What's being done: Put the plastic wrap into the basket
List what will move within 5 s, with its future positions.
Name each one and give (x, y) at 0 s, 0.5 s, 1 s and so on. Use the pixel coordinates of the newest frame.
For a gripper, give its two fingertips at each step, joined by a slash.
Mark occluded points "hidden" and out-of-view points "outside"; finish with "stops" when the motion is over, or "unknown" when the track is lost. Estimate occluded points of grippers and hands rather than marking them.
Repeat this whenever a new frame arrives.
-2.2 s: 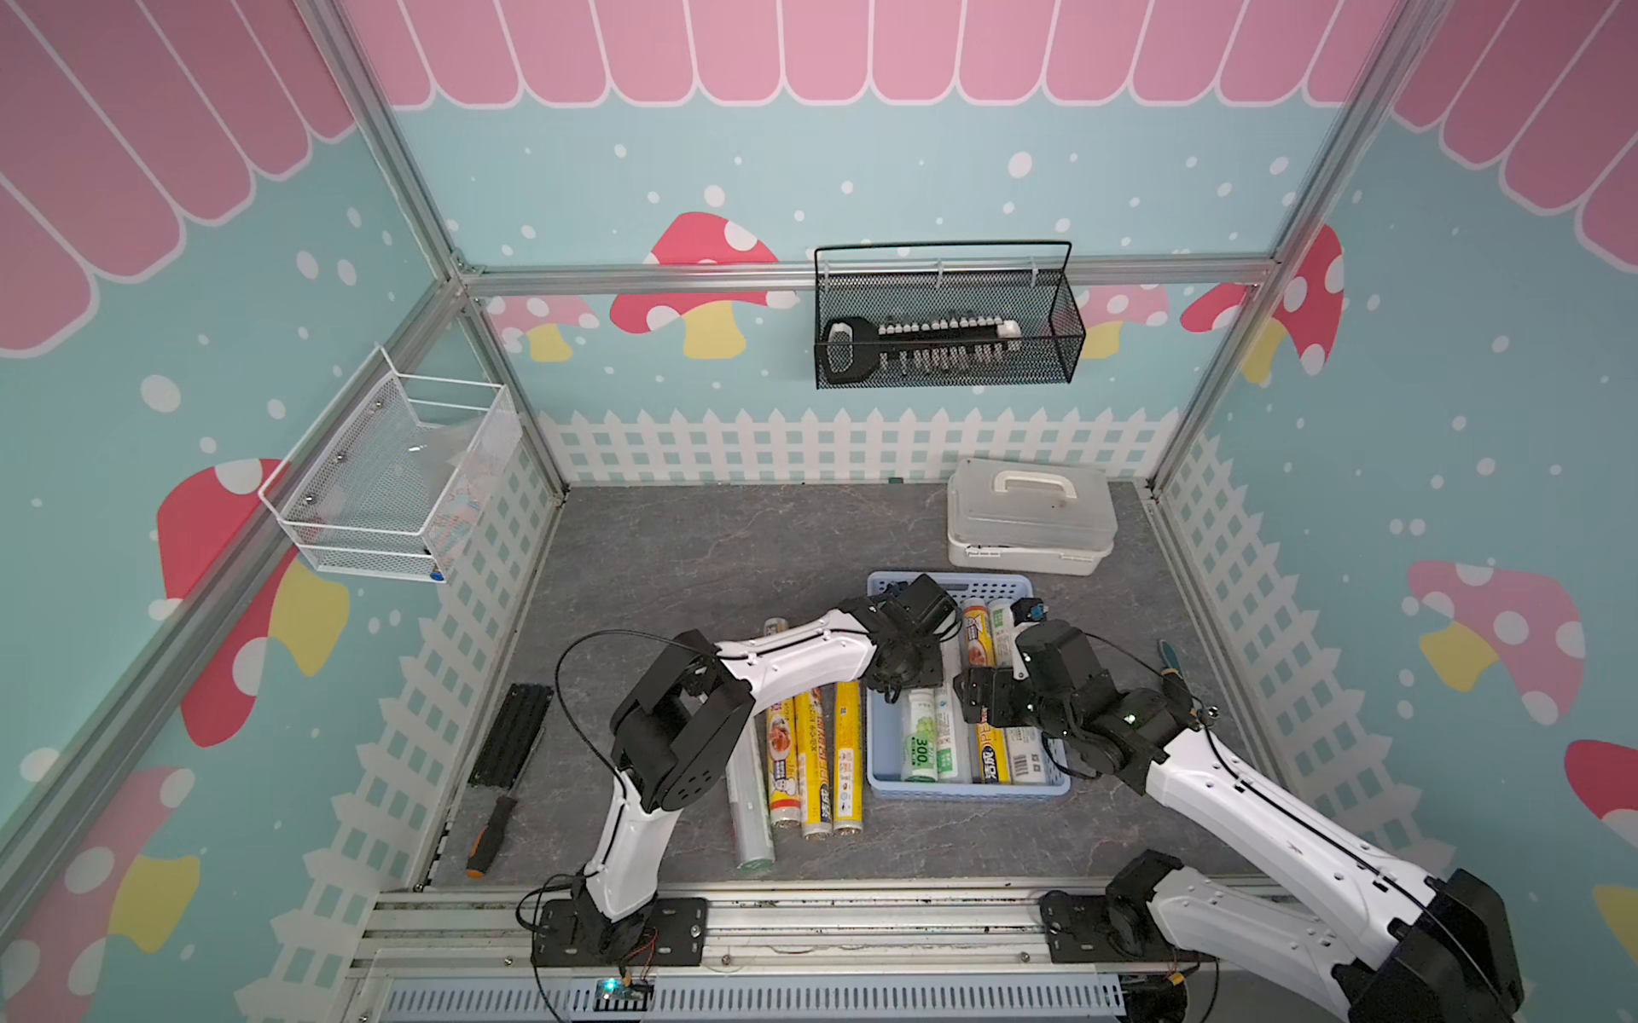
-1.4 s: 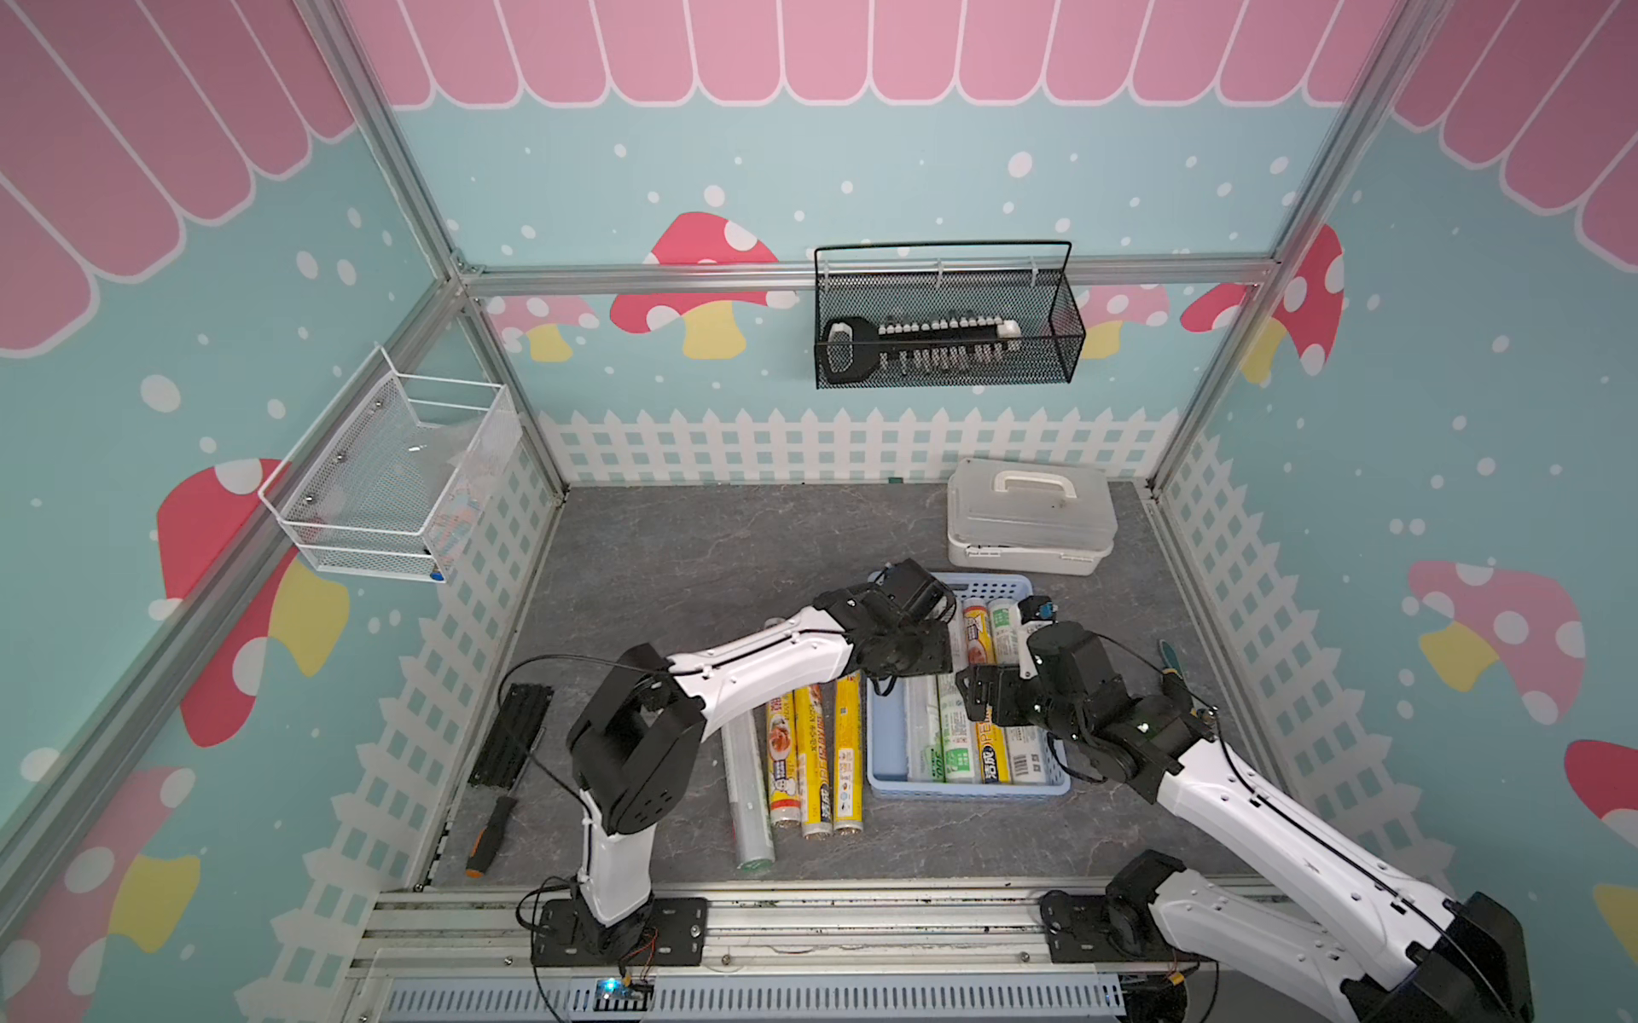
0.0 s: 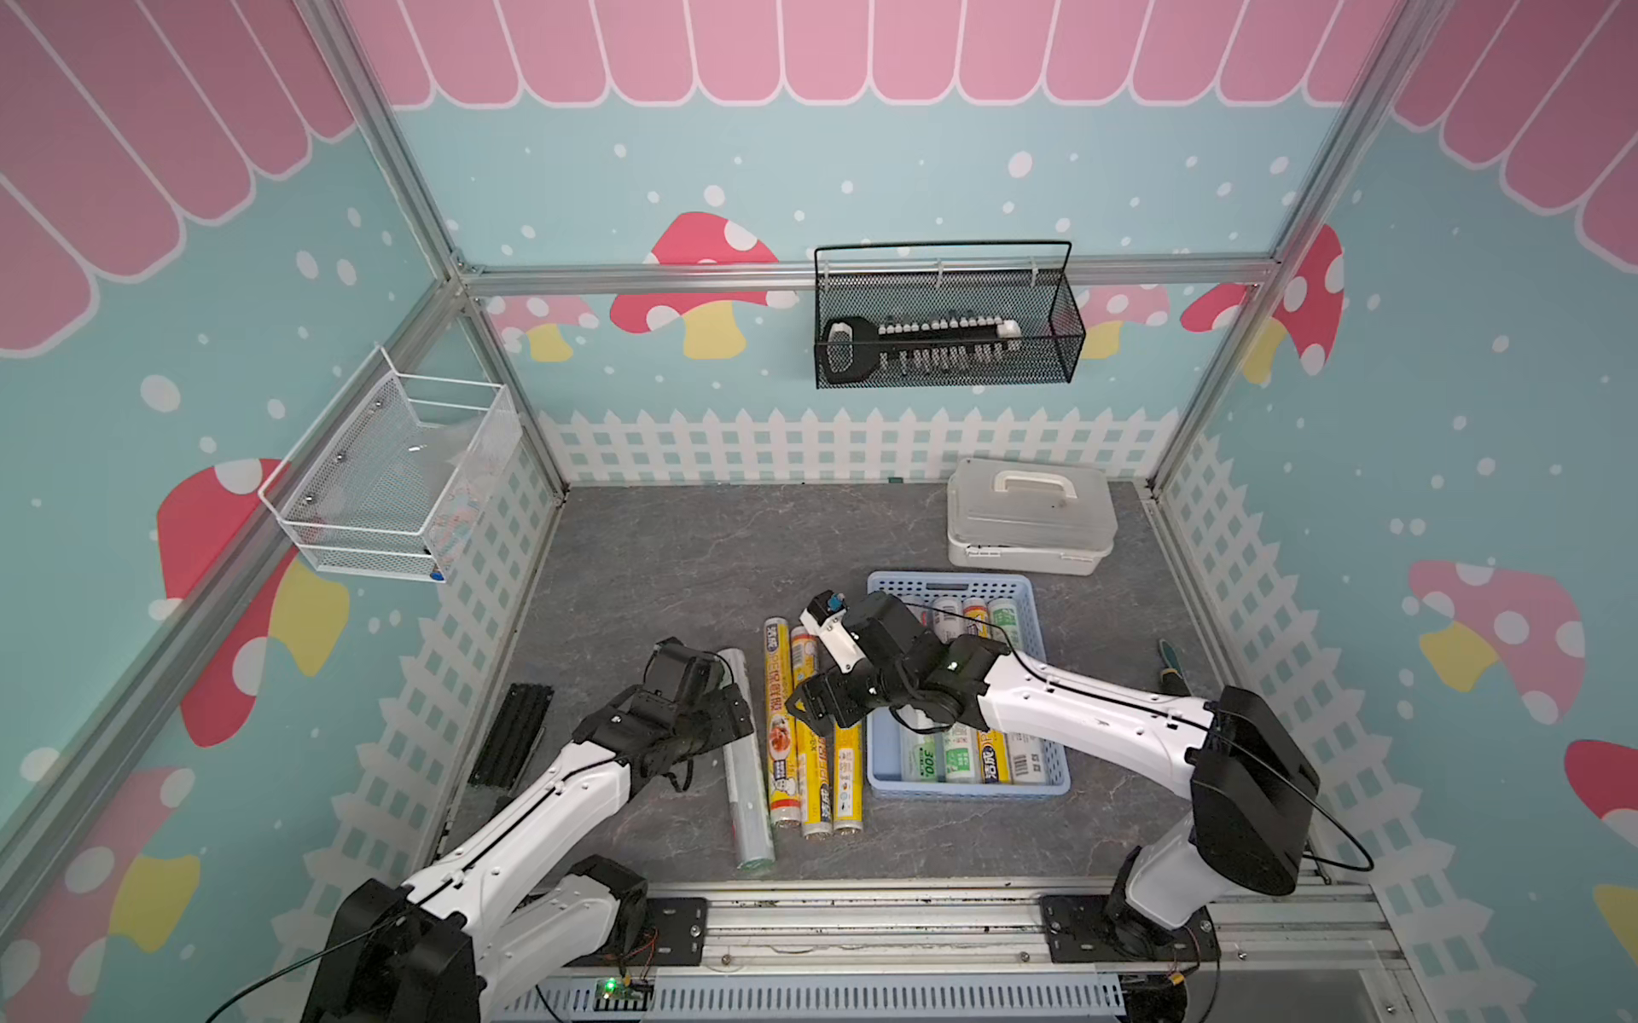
clear white plastic wrap roll: (745, 757) (745, 757) (745, 757) (745, 757) (743, 755) (732, 737) (788, 682) (848, 654) (903, 653) (898, 679) (898, 683)
robot's left gripper: (692, 732)/(746, 710) (705, 726)/(755, 711) (708, 742)/(758, 734) (717, 745)/(761, 738) (726, 739)/(757, 733) (715, 714)/(747, 708) (748, 672)/(780, 665) (866, 623)/(898, 621) (892, 621)/(925, 621) (886, 645)/(917, 646) (888, 651)/(919, 652)
robot's right gripper: (789, 705)/(836, 674) (790, 707)/(839, 676) (797, 700)/(850, 671) (801, 700)/(853, 672) (805, 702)/(858, 674) (812, 697)/(867, 670) (853, 678)/(914, 654) (942, 666)/(1007, 661) (961, 675)/(1025, 675) stops

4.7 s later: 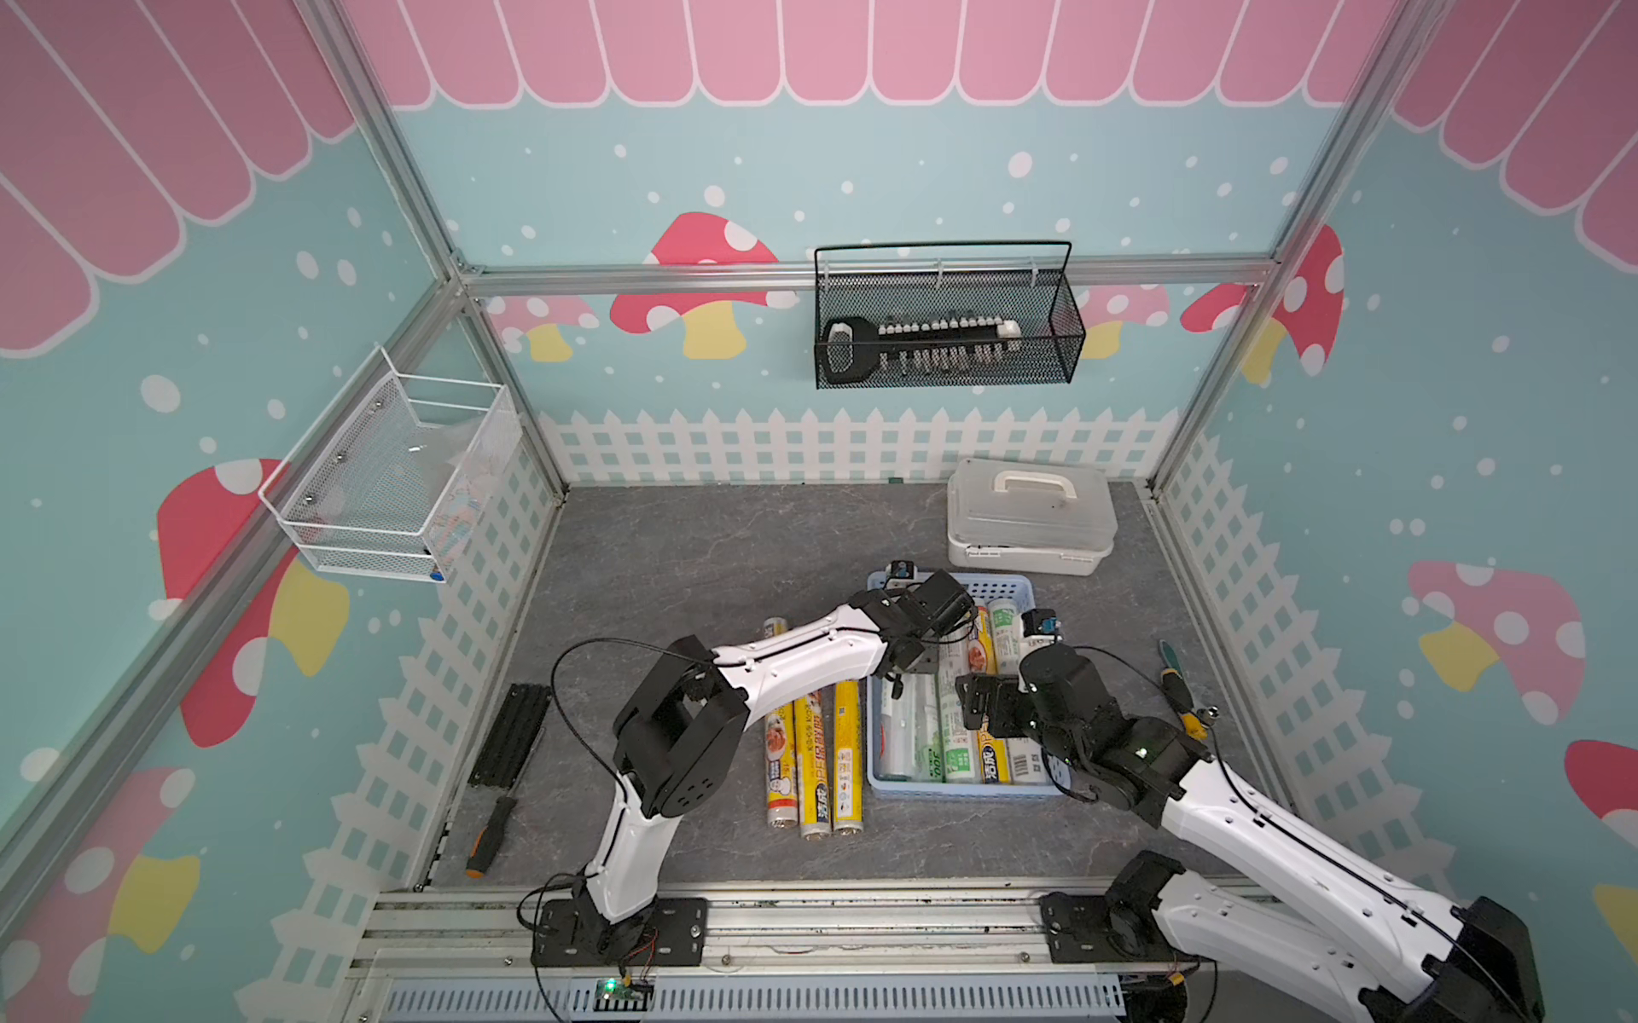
yellow and red plastic wrap roll: (781, 719) (781, 719) (781, 719) (781, 719) (781, 719) (780, 719) (774, 719) (767, 718) (764, 717) (776, 690) (860, 656)
robot's left gripper: (887, 647)/(918, 649) (888, 652)/(919, 652) (882, 659)/(914, 659) (882, 645)/(920, 645) (839, 621)/(873, 617) (752, 681)/(787, 668) (752, 703)/(787, 692) (742, 708)/(779, 699) (749, 708)/(772, 704) (757, 663)/(781, 657) (847, 636)/(870, 631)
robot's right gripper: (959, 681)/(1023, 681) (959, 682)/(1023, 682) (958, 682)/(1022, 683) (957, 680)/(1021, 680) (927, 673)/(984, 663) (853, 677)/(902, 655) (836, 688)/(886, 663) (836, 690)/(887, 666) (840, 688)/(893, 665) (826, 690)/(875, 664) (907, 658)/(965, 641)

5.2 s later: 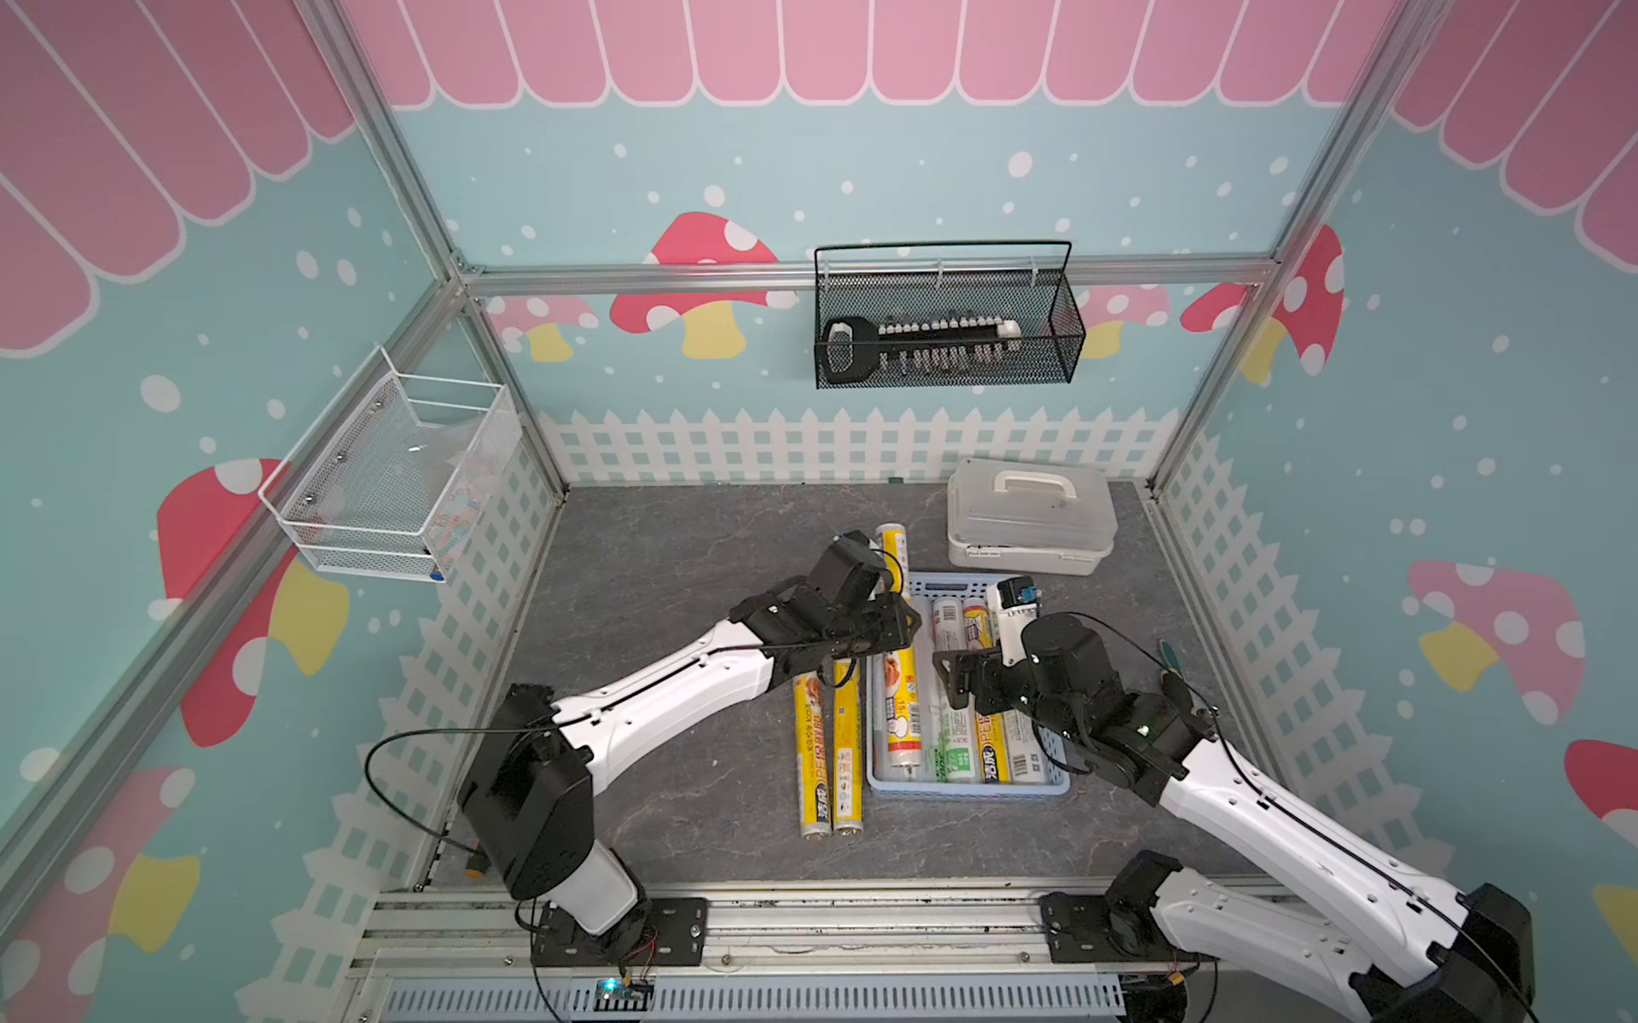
yellow and red plastic wrap roll: (898, 644) (962, 666) (983, 680) stops
robot's left gripper: (894, 627)/(917, 622) (968, 648)/(991, 643) (976, 656)/(999, 650) (970, 664)/(993, 659) (964, 665)/(997, 658) (957, 652)/(988, 649) (897, 634)/(928, 633) (793, 659)/(822, 652) (784, 696)/(820, 686) (789, 711)/(827, 705) (781, 718)/(817, 714)
robot's right gripper: (936, 657)/(996, 645) (999, 672)/(1060, 680) (1014, 678)/(1076, 688) (1013, 684)/(1075, 694) (1010, 683)/(1071, 693) (1007, 680)/(1066, 692) (969, 669)/(1013, 671) (881, 687)/(927, 669) (848, 697)/(898, 674) (853, 690)/(906, 668) (861, 686)/(916, 665)

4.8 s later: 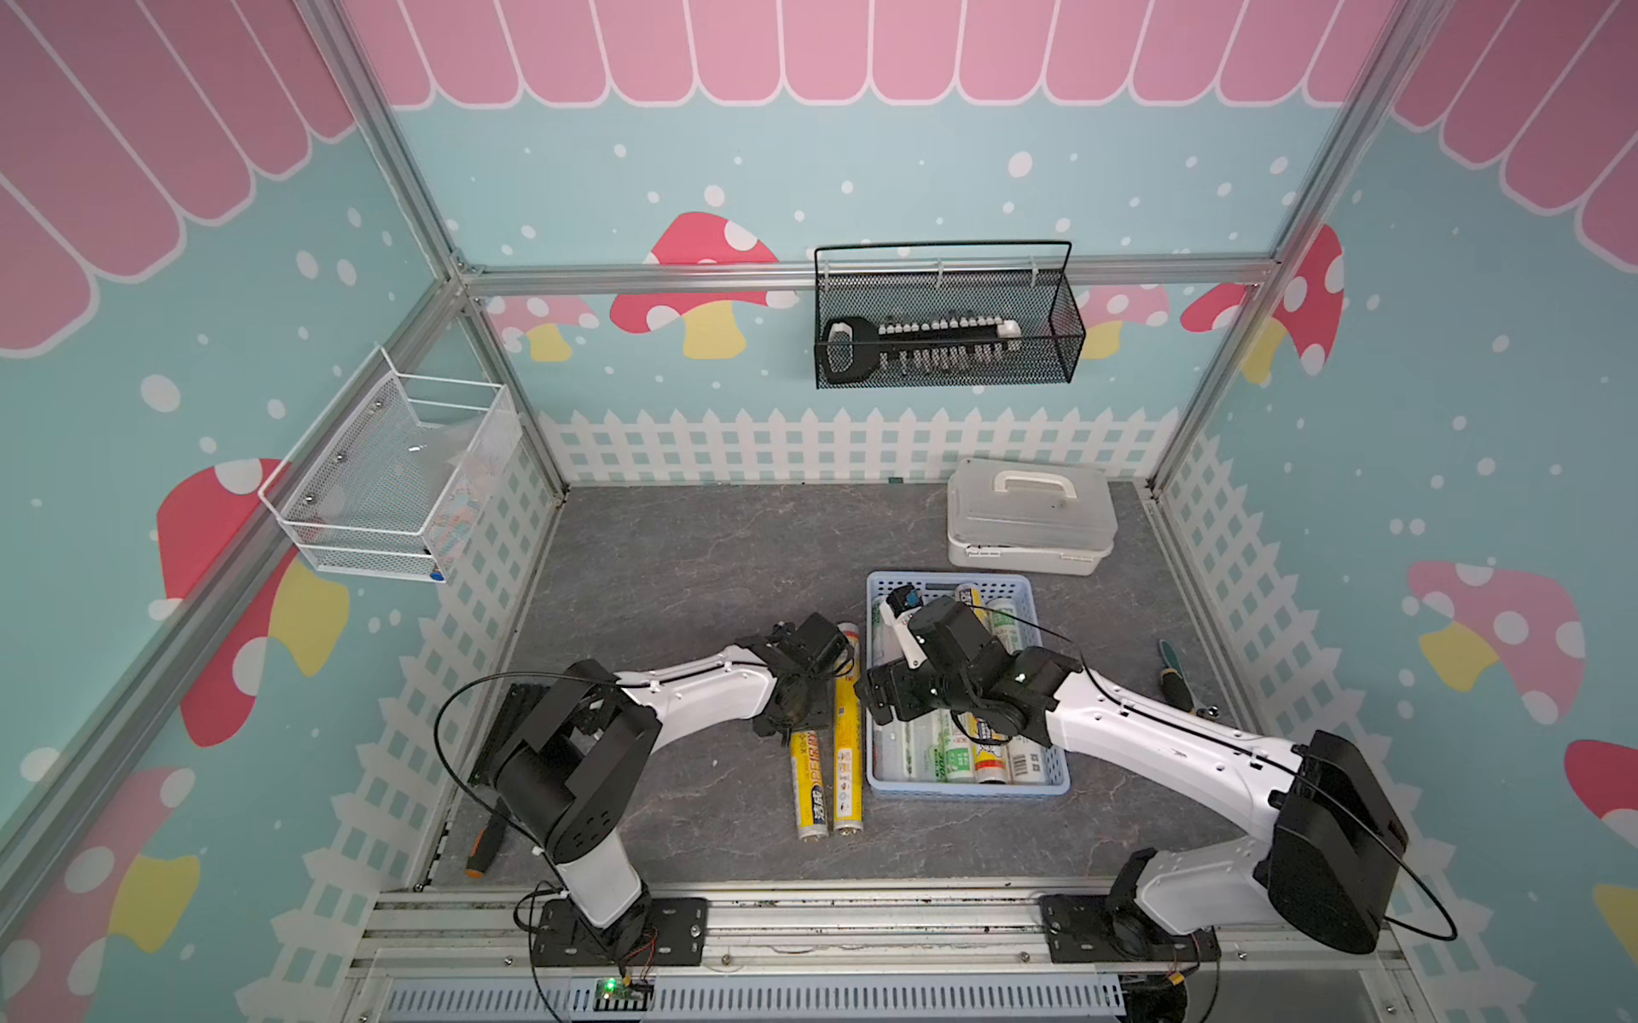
yellow plastic wrap roll: (804, 731) (799, 734) (806, 714) (847, 665) (924, 665) (939, 675) stops
robot's left gripper: (781, 720)/(816, 715) (783, 718)/(810, 715) (787, 693)/(812, 690) (842, 638)/(866, 632) (922, 645)/(945, 641) (935, 654)/(958, 649) (935, 664)/(958, 659) (931, 664)/(961, 657) (922, 647)/(956, 639) (865, 643)/(901, 636) (816, 675)/(853, 667)
robot's right gripper: (857, 688)/(911, 667) (866, 687)/(921, 666) (881, 684)/(938, 664) (921, 668)/(985, 655) (969, 668)/(1032, 672) (968, 676)/(1032, 677) (966, 680)/(1029, 680) (966, 680)/(1029, 680) (961, 678)/(1022, 677) (928, 677)/(981, 673) (884, 681)/(936, 667)

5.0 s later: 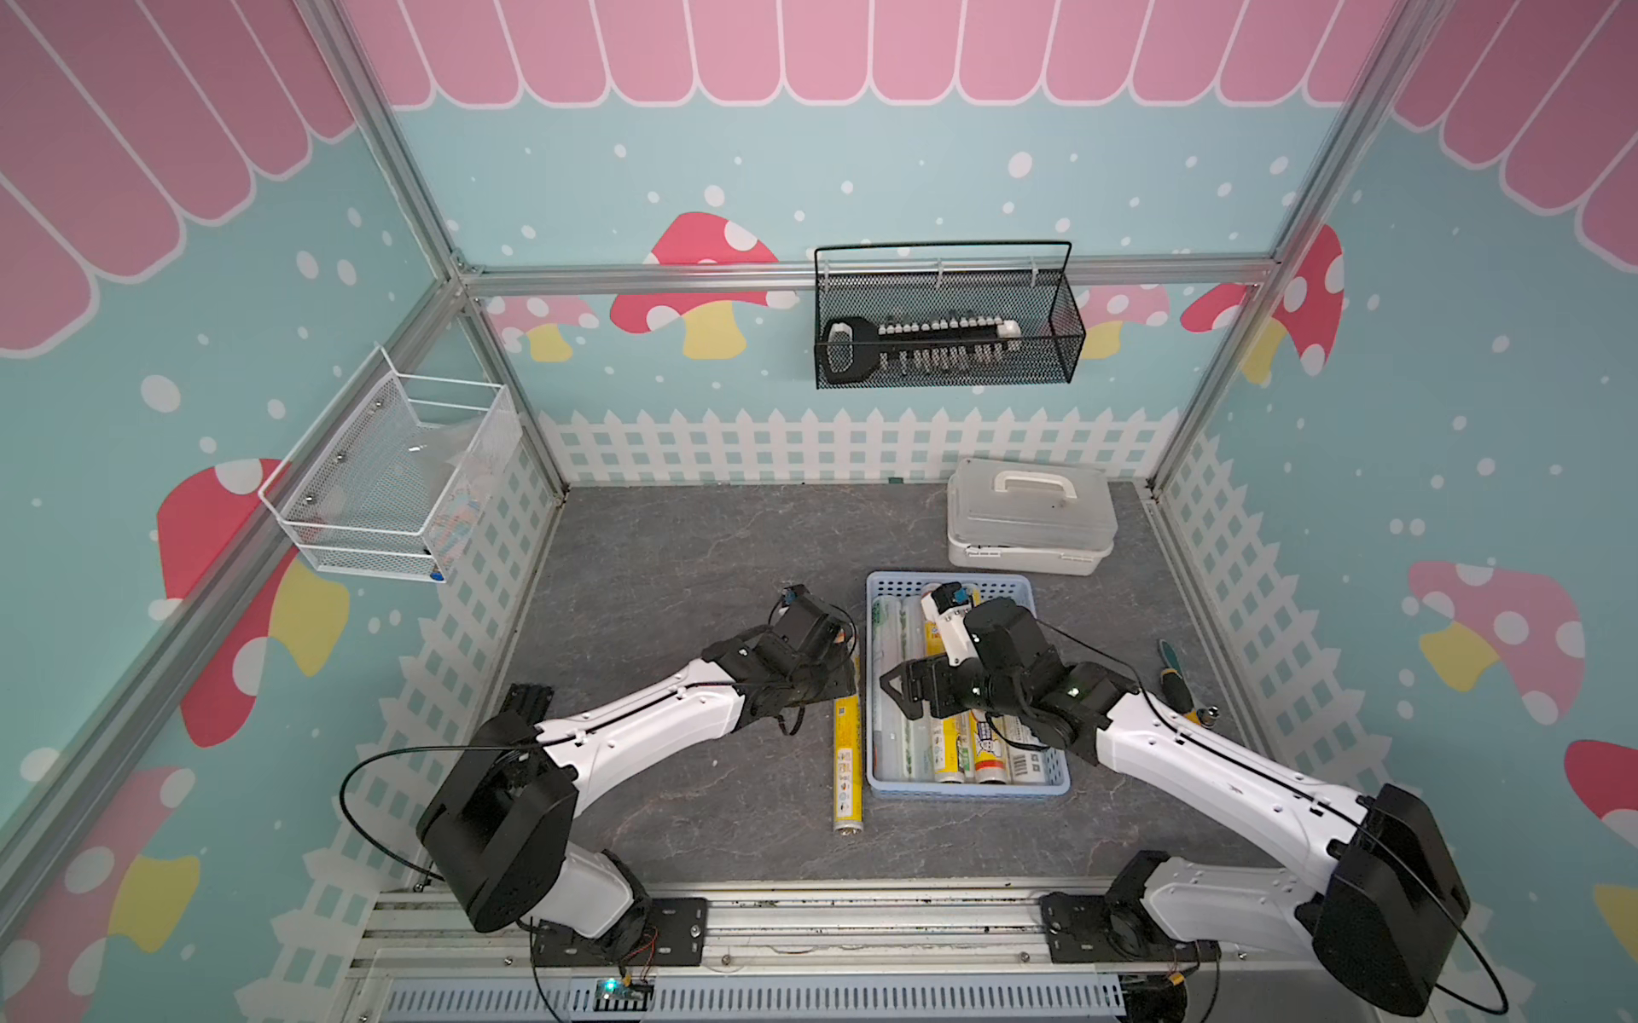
yellow plastic wrap roll: (847, 726) (847, 726) (847, 726) (826, 731) (817, 731) (818, 713) (833, 656) (877, 638) (897, 656) (911, 675) (909, 682)
robot's left gripper: (815, 677)/(852, 669) (819, 701)/(856, 694) (821, 712)/(861, 705) (803, 719)/(839, 715) (802, 723)/(832, 721) (805, 707)/(829, 704) (823, 643)/(847, 639) (876, 627)/(899, 623) (901, 651)/(923, 646) (906, 664)/(928, 660) (896, 671)/(924, 665)
robot's right gripper: (882, 681)/(934, 667) (872, 683)/(928, 668) (880, 687)/(939, 674) (880, 687)/(939, 675) (882, 686)/(941, 673) (889, 678)/(949, 666) (913, 670)/(975, 662) (938, 660)/(1004, 654) (943, 668)/(1008, 663) stops

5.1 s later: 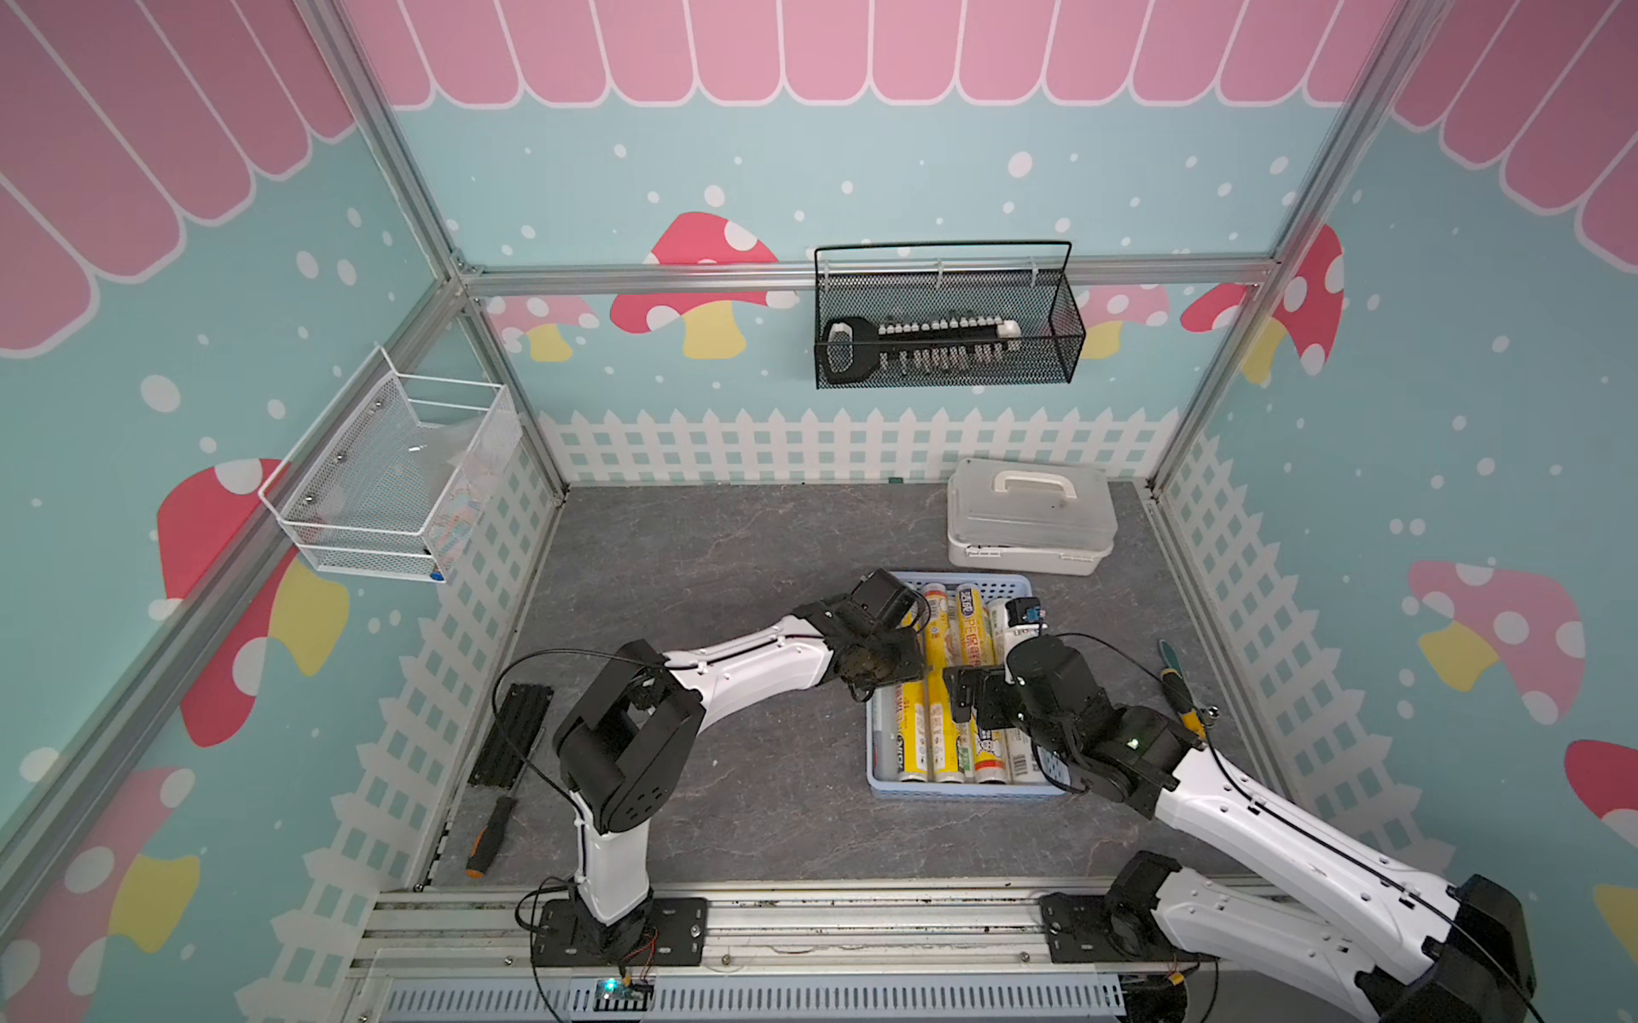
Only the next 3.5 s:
robot's left gripper: (896, 672)/(924, 666) (891, 656)/(924, 650) (800, 619)/(847, 614) (640, 600)/(706, 580) (626, 616)/(691, 605) (614, 619)/(676, 608) stops
robot's right gripper: (946, 672)/(1012, 667) (986, 656)/(1056, 655) (1072, 628)/(1147, 635) (1070, 637)/(1139, 634) (1057, 620)/(1124, 616) stops

